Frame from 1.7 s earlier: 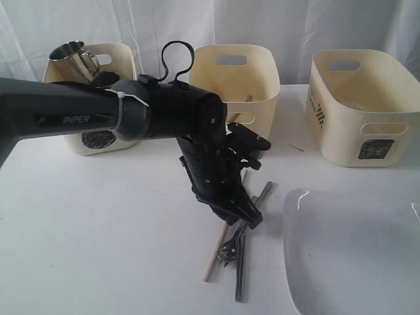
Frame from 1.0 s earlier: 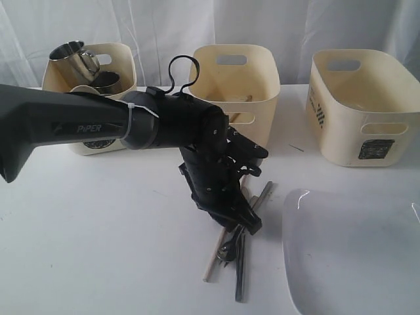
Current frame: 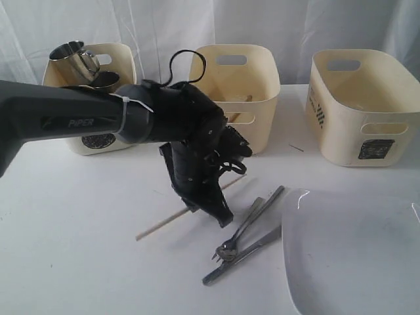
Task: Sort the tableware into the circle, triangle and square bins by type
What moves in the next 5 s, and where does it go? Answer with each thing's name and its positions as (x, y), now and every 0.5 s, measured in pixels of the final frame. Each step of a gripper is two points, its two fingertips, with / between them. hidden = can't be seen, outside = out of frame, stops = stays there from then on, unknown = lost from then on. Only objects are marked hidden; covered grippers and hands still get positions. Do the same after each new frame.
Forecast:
wooden chopstick: (191, 207) (228, 103) (246, 60) (238, 100) hidden hidden hidden hidden (238, 100) stops
robot's left gripper: (191, 201)/(196, 207) (258, 42)/(264, 46) (248, 39)/(253, 43) (217, 64)/(237, 76) (220, 151)/(233, 163) (245, 186)/(264, 210) (248, 193)/(266, 217) (243, 204)/(262, 227) (242, 206)/(262, 227) (242, 205)/(262, 227) (238, 210)/(259, 231)

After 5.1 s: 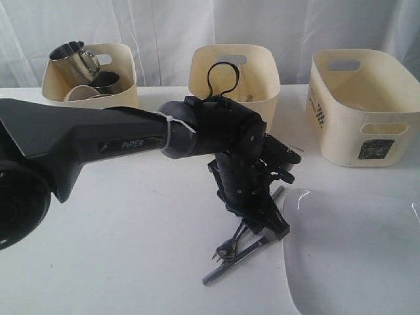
metal spoon: (248, 225) (201, 186) (228, 125) (248, 53) (234, 43) (238, 113) (238, 117) stops
metal fork: (238, 232) (191, 192) (220, 133) (244, 55) (232, 46) (234, 118) hidden hidden hidden hidden hidden
robot's left gripper: (238, 211)/(259, 231) (199, 181)/(203, 188) (224, 120)/(230, 126) (256, 37)/(262, 44) (240, 30)/(246, 34) (234, 48)/(250, 60) (224, 87)/(241, 100) (213, 197)/(230, 221) (223, 213)/(245, 244) (230, 234)/(253, 264) (226, 248)/(248, 279)

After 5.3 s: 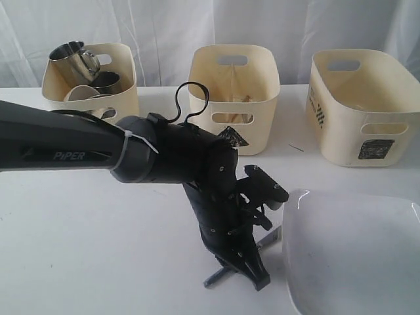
metal table knife: (246, 255) (206, 222) (196, 209) (196, 208) (196, 208) (196, 208) (196, 208) (196, 208) (197, 210) (223, 148) (254, 76)
robot's left gripper: (228, 256)/(242, 274) (182, 231)/(188, 240) (200, 166)/(202, 167) (178, 182)/(201, 203) (172, 202)/(196, 226) (170, 206)/(194, 231) (165, 207)/(186, 229) (165, 213)/(188, 233) (173, 223)/(187, 234) (170, 209)/(178, 216) (222, 118)/(232, 123)

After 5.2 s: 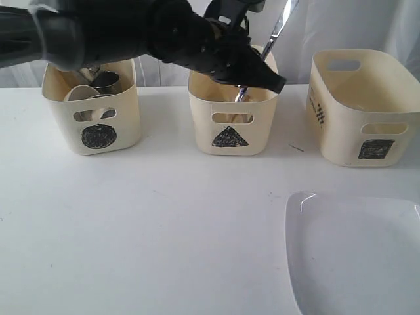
wooden chopstick: (232, 101) (232, 101) (222, 102) stops
metal table knife: (266, 47) (250, 53) (240, 114) (243, 118) stops
robot's left gripper: (248, 71)/(258, 76) (224, 64)/(232, 67) (213, 74)/(234, 82) (194, 57)/(216, 68) (142, 35)/(167, 51) (20, 65)/(50, 90) outside outside outside outside/(10, 271) outside

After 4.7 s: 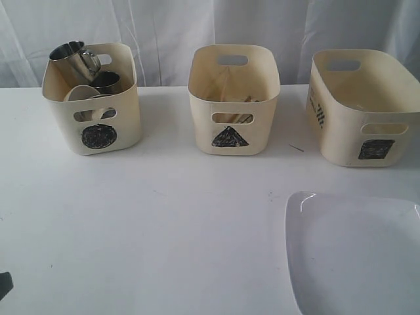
robot's left gripper: outside/(13, 281) outside outside stops
robot's right gripper: outside outside outside outside outside outside outside (380, 264)/(405, 227) outside/(335, 287) outside outside

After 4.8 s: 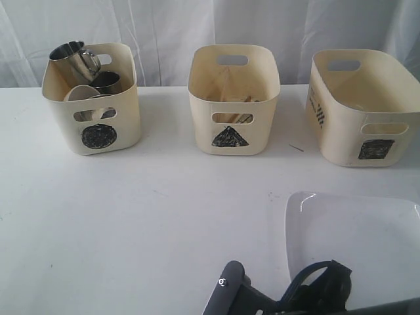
white square plate: (361, 259) (361, 259) (361, 258) (360, 255) (352, 245) (354, 210) (367, 147) (380, 83) (396, 43) (399, 34) (388, 44)
robot's right gripper: outside outside/(326, 312) outside/(318, 296) outside/(310, 310) (292, 295)/(295, 289) (282, 243)/(286, 240) (309, 148)/(314, 145) (346, 66)/(351, 63) (376, 8)/(381, 5) outside (344, 12)/(348, 10)

